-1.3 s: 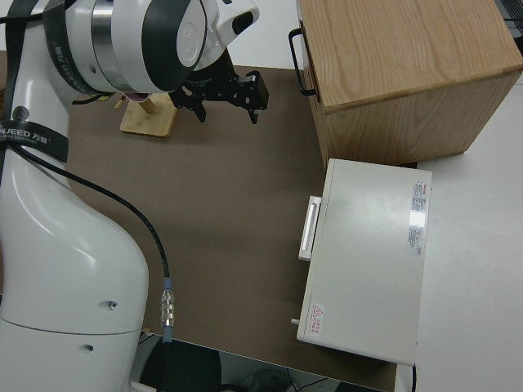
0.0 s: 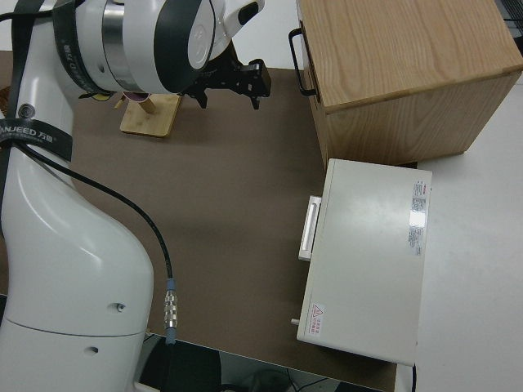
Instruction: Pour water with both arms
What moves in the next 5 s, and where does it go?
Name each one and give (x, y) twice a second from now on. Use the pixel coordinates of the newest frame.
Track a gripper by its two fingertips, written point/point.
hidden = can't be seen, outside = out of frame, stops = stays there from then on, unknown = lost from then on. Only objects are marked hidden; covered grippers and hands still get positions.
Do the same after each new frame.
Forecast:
right gripper: (203, 108)/(257, 109) (176, 93)/(223, 93) (148, 79)/(190, 76) (123, 66)/(159, 61) (126, 69)/(160, 63) (129, 73)/(161, 66) (132, 76)/(162, 68) (135, 79)/(163, 70) (138, 82)/(164, 72) (134, 81)/(159, 70) (128, 79)/(154, 68)

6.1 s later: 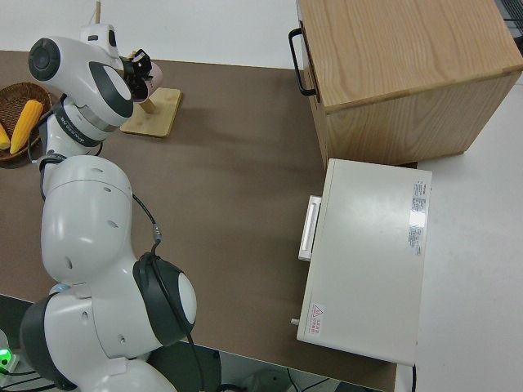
pink mug: (142, 80) (142, 80) (142, 80) (142, 80) (141, 79) (145, 78) (154, 75) (170, 72) (186, 74) (199, 85) (182, 112)
right gripper: (132, 87)/(152, 78) (140, 84)/(155, 77) (143, 81)/(156, 76) (146, 78)/(155, 74) (149, 75)/(154, 73) (153, 74)/(159, 71) (161, 71)/(167, 69) (177, 67)/(183, 65) (193, 68)/(199, 67) (207, 79)/(214, 78) (190, 108)/(197, 108)

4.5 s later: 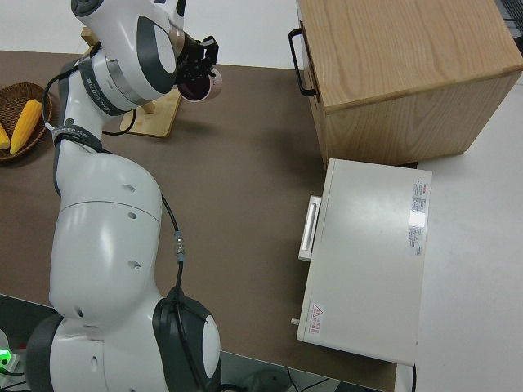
pink mug: (200, 83) (183, 110) (154, 136) (106, 156) (51, 159) (32, 157) (30, 160) (36, 169) (42, 177) stops
right gripper: (208, 77)/(215, 76) (191, 106)/(199, 106) (163, 135)/(170, 135) (113, 157)/(121, 159) (55, 165)/(62, 168) (35, 165)/(43, 168) (32, 168)/(39, 171) (37, 174)/(44, 177) (41, 179)/(50, 182) (33, 177)/(54, 184) (28, 169)/(59, 178)

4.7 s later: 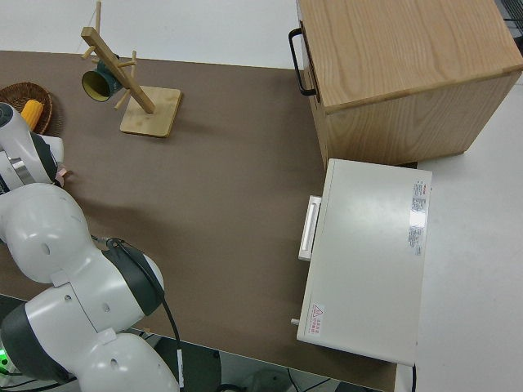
right gripper: (29, 176)/(56, 185) (27, 162)/(62, 171) (35, 149)/(77, 157) (117, 137)/(159, 136) (189, 125)/(232, 118) (200, 116)/(246, 113) (212, 107)/(260, 108) (209, 105)/(258, 106) (201, 105)/(250, 104) stops

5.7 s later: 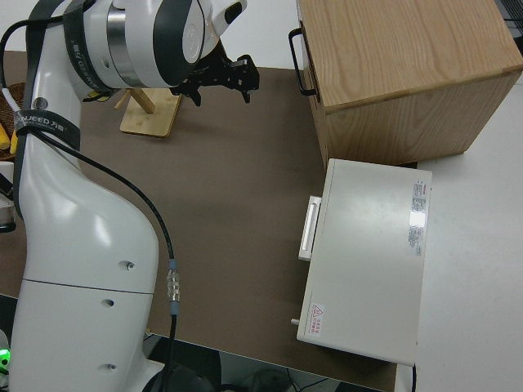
clear bottle with white label: (2, 196) (1, 196) (0, 196) (0, 195) (2, 196) (2, 201) (0, 209) hidden hidden hidden hidden

